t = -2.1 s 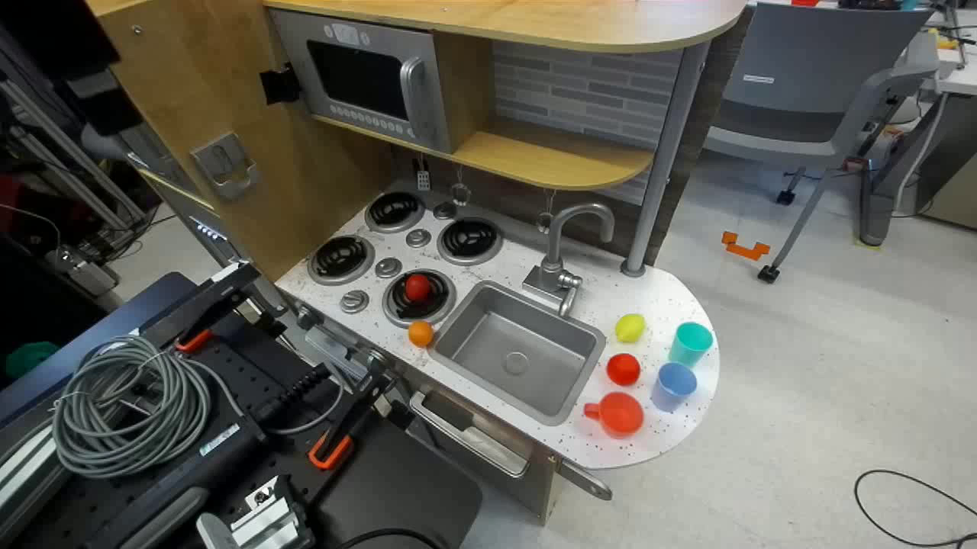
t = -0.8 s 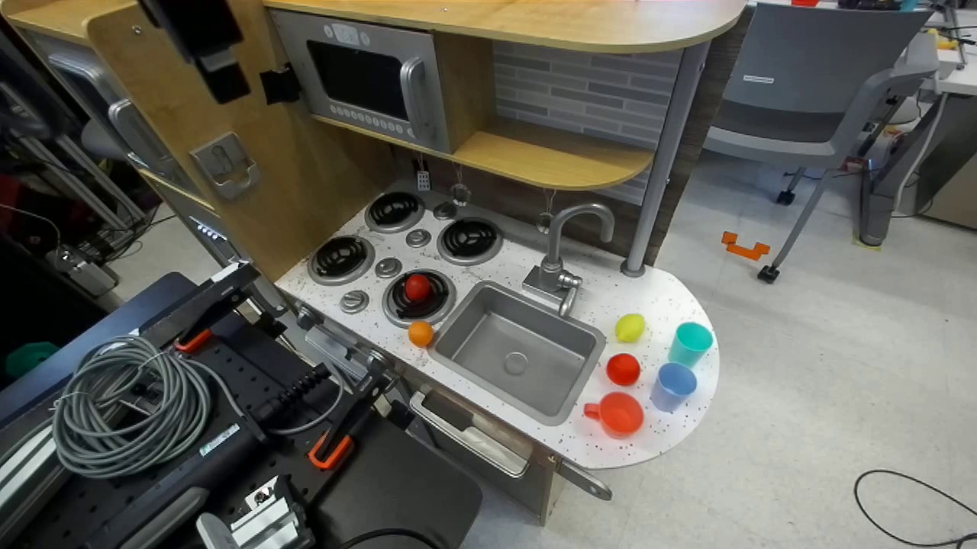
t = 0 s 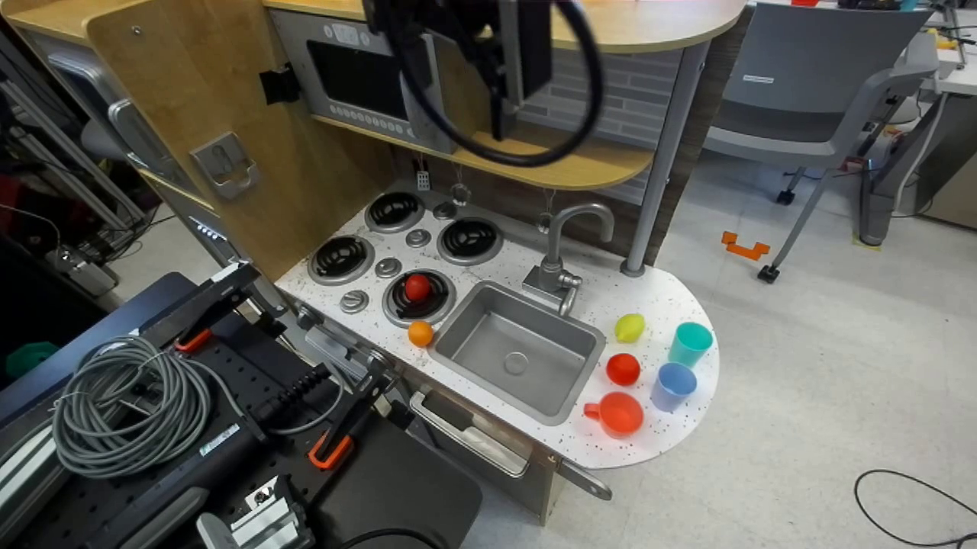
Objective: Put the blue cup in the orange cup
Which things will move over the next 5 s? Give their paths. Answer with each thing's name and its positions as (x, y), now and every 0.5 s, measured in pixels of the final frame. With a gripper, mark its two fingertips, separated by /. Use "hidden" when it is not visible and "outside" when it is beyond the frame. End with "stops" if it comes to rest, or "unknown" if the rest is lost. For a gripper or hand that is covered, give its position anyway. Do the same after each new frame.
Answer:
gripper: (500, 133)/(425, 91) (656, 198)/(560, 154) (690, 280)/(605, 231) (680, 319)/(608, 273) (684, 355)/(619, 310) (689, 380)/(626, 338) (697, 385)/(635, 346) (691, 370)/(631, 335) (678, 358)/(620, 326) (676, 369)/(617, 335) (666, 380)/(619, 351)

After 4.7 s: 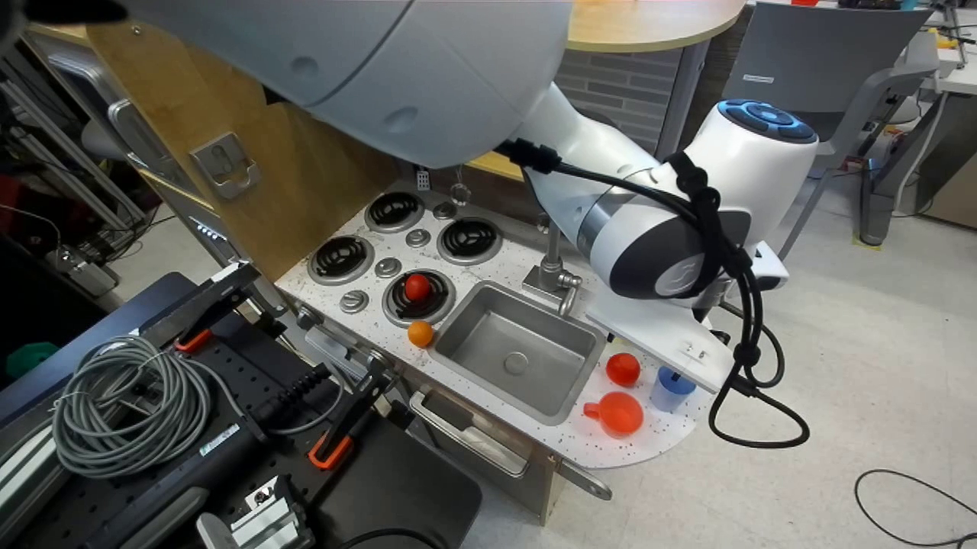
blue cup: (673, 386) (670, 388) (672, 392) (684, 374) (662, 366) (624, 393) (614, 406) (620, 407) (619, 402) (623, 405) (627, 410)
gripper: (672, 373)/(614, 338) (663, 385)/(627, 362) (653, 390)/(650, 388) (673, 368)/(671, 367) (639, 357)/(636, 355) (605, 384)/(603, 382) (591, 399)/(589, 396) (606, 400)/(604, 398) (603, 384)/(601, 382) (609, 391)/(607, 389) (634, 395)/(611, 370)

